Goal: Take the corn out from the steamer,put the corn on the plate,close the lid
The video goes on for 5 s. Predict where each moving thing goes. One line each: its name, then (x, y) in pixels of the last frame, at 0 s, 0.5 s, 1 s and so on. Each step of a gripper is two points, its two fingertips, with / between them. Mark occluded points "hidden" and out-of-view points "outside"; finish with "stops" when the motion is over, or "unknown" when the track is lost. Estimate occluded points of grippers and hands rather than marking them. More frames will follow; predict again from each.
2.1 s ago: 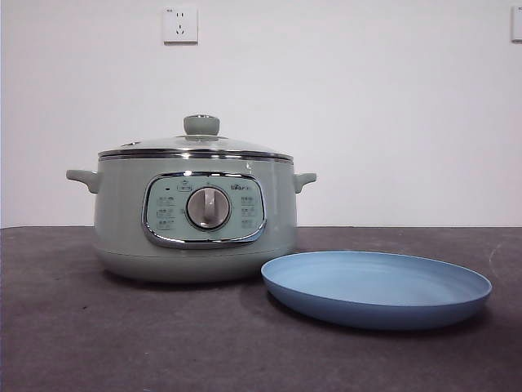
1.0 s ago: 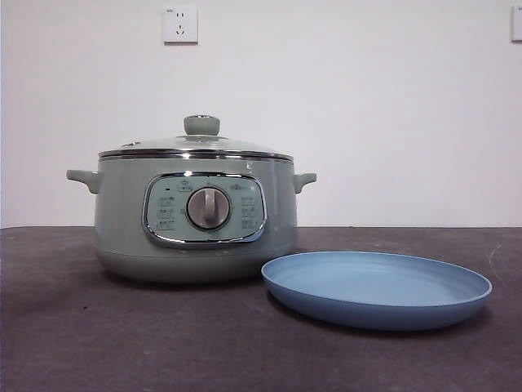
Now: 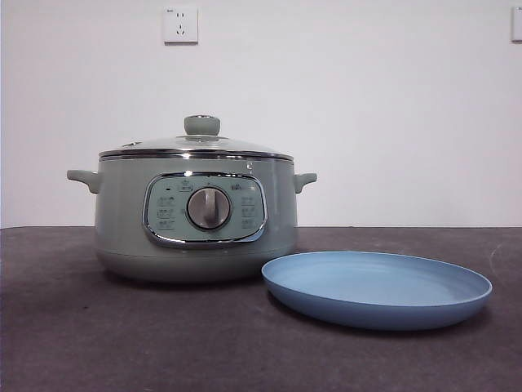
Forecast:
glass lid with knob: (196, 145) (196, 145) (196, 145) (196, 145) (196, 145) (196, 145) (196, 145) (196, 145) (196, 145) (195, 141) (187, 115)
left gripper: outside outside outside outside (145, 52)/(194, 28) (174, 109)/(223, 93) (182, 133)/(234, 127) (187, 134)/(231, 134) (188, 133)/(224, 134) (187, 129)/(223, 129) (178, 98)/(215, 97)

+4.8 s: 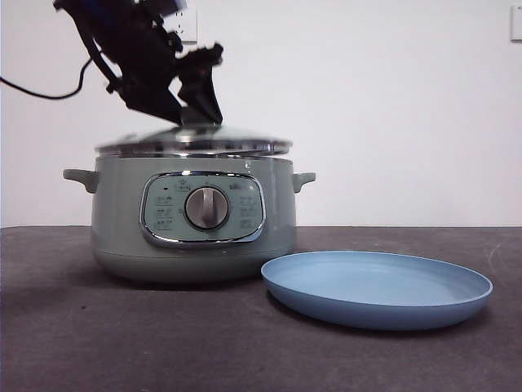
glass lid with knob: (193, 137) (180, 87) (115, 5) hidden hidden hidden hidden hidden hidden hidden hidden
left gripper: (185, 123)/(220, 122) (168, 68)/(209, 66) outside outside outside outside outside outside outside outside outside
right gripper: outside outside outside outside outside (254, 0)/(320, 47) (190, 31)/(259, 70) (169, 155)/(238, 160) (166, 197)/(226, 201) (175, 186)/(216, 188) (220, 89)/(255, 84)

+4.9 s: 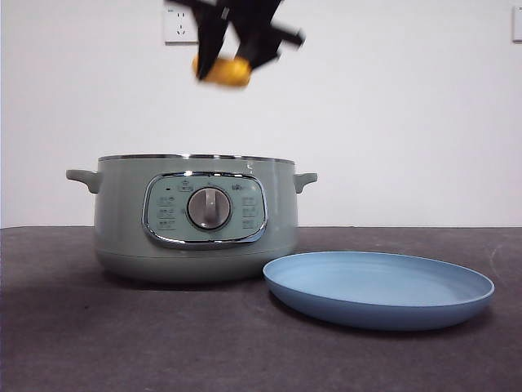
glass lid with knob: hidden hidden hidden hidden hidden (110, 0) (161, 26) (183, 92) (188, 118) (192, 136) (193, 141)
yellow corn cob: (222, 71) (331, 113) (410, 170) (378, 262) (375, 274) stops
left gripper: outside outside outside outside outside outside outside (175, 81)/(213, 80) (179, 101)/(216, 101) (183, 122)/(219, 122) (184, 128)/(220, 129)
right gripper: (200, 79)/(236, 73) (300, 126)/(332, 126) (372, 185)/(402, 188) (344, 273)/(380, 265) (329, 278)/(382, 275) (345, 140)/(418, 165) (425, 15)/(486, 46) outside outside outside outside

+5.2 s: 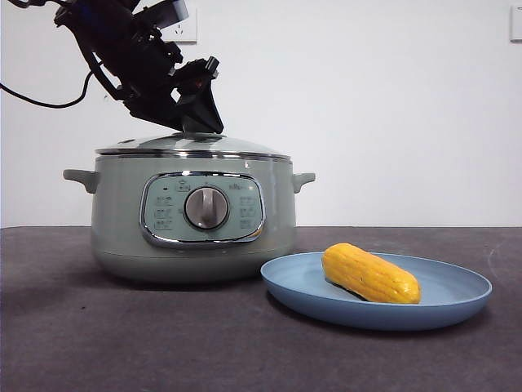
left gripper: (185, 131)/(221, 131) (185, 133)/(221, 134) (185, 133)/(221, 133) (173, 123)/(222, 116) (141, 68)/(192, 38) (49, 22)/(92, 7) outside outside outside outside outside

